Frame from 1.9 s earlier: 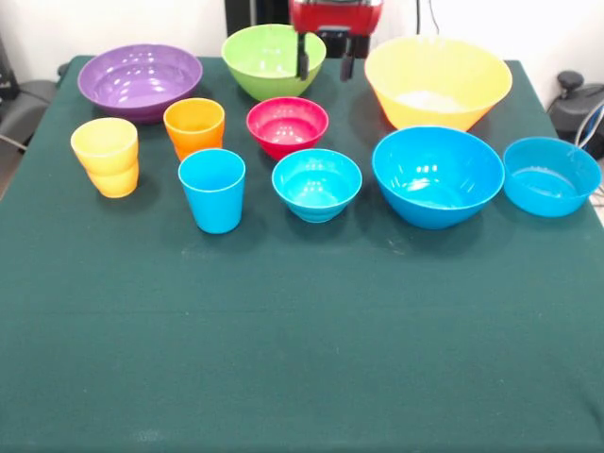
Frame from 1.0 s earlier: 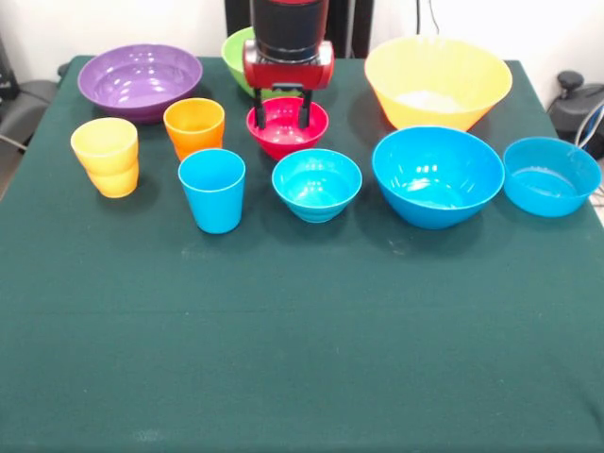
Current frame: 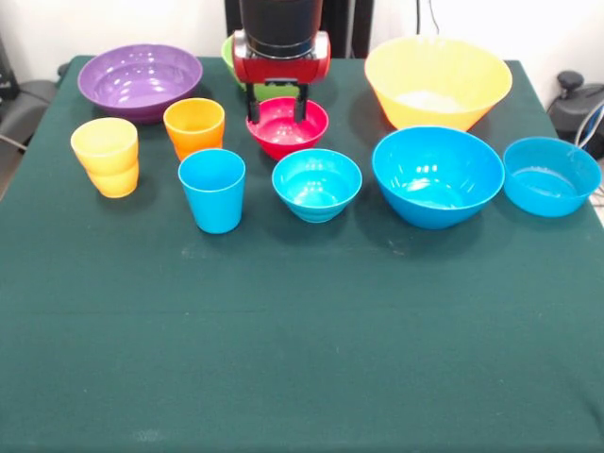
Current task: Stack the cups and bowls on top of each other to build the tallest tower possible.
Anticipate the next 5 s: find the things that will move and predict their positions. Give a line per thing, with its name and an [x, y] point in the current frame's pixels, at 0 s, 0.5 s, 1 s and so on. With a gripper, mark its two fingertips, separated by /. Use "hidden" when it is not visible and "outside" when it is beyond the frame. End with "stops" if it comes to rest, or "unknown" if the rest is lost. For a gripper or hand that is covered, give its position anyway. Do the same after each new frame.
gripper: [298, 122]/[264, 122] [288, 131]/[253, 130] [280, 156]/[243, 156] [278, 168]/[242, 169] [281, 173]/[245, 175] [271, 176]/[237, 178] [265, 175]/[231, 177] [262, 175]/[228, 177] [261, 177]/[227, 179] [262, 180]/[228, 182] [266, 182]/[233, 185]

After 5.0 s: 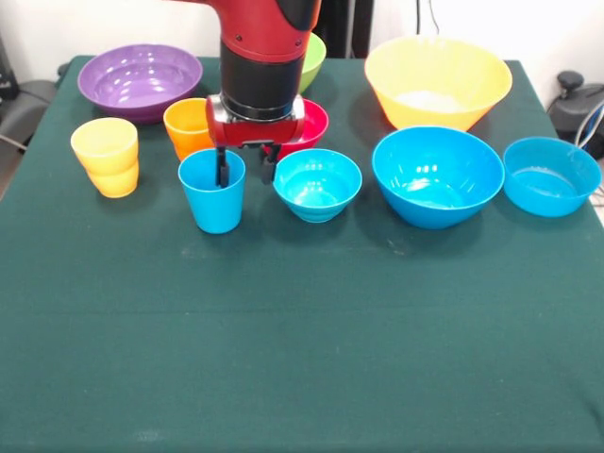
blue cup: [213, 190] [213, 190] [213, 190] [213, 202] [232, 234] [266, 259] [288, 280] [286, 298] [284, 306] [278, 308] [274, 309]
gripper: [266, 182]/[234, 185] [246, 184]/[246, 184] [246, 184]/[246, 184] [248, 199]/[248, 199] [273, 234]/[273, 234] [307, 257]/[307, 257] [327, 285]/[327, 285] [321, 304]/[321, 304] [320, 308]/[320, 308] [320, 310]/[317, 310] [337, 310]/[303, 315]

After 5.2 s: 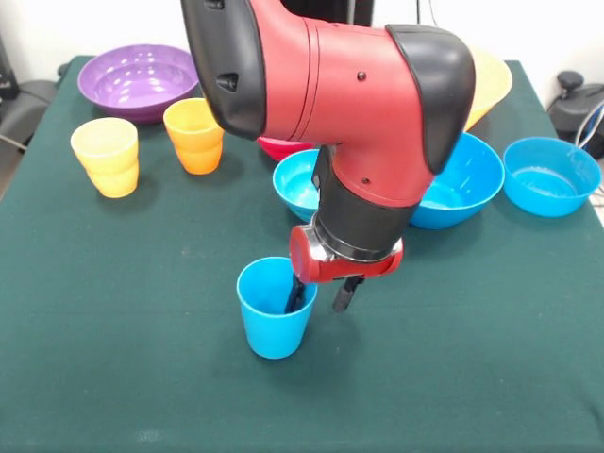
small light blue bowl: [317, 185] [317, 185] [317, 185] [317, 185] [317, 185] [317, 185] [317, 185] [320, 183] [333, 175] stops
gripper: [337, 310]/[303, 314] [338, 308]/[304, 312] [339, 304]/[302, 308] [338, 300]/[299, 303] [321, 258]/[281, 261] [260, 203]/[220, 203] [215, 195]/[176, 196] [256, 202]/[222, 207] [304, 191]/[271, 199] [303, 165]/[270, 174] [311, 176]/[277, 185]

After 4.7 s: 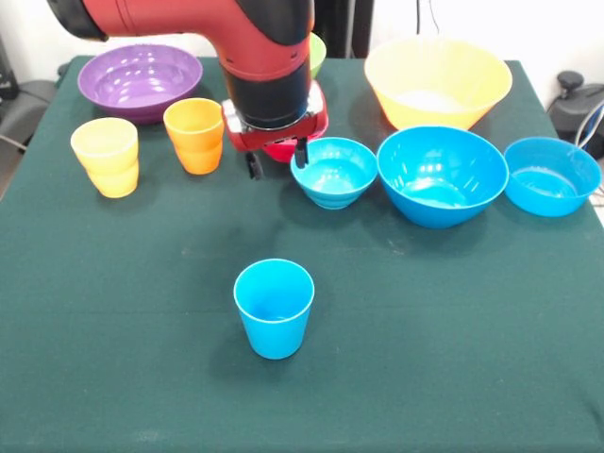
small light blue bowl: [334, 173] [334, 173] [334, 164] [336, 157] [337, 156] [340, 160] [342, 163] [339, 165] [336, 164] [334, 162] [332, 156]
gripper: [301, 166]/[268, 175] [326, 187]/[292, 197] [344, 195]/[313, 205] [336, 189]/[306, 200] [336, 187]/[306, 198] [349, 191]/[320, 202] [349, 192]/[320, 203] [347, 191]/[318, 202] [336, 180]/[308, 192] [327, 168]/[299, 180] [333, 169]/[306, 181]

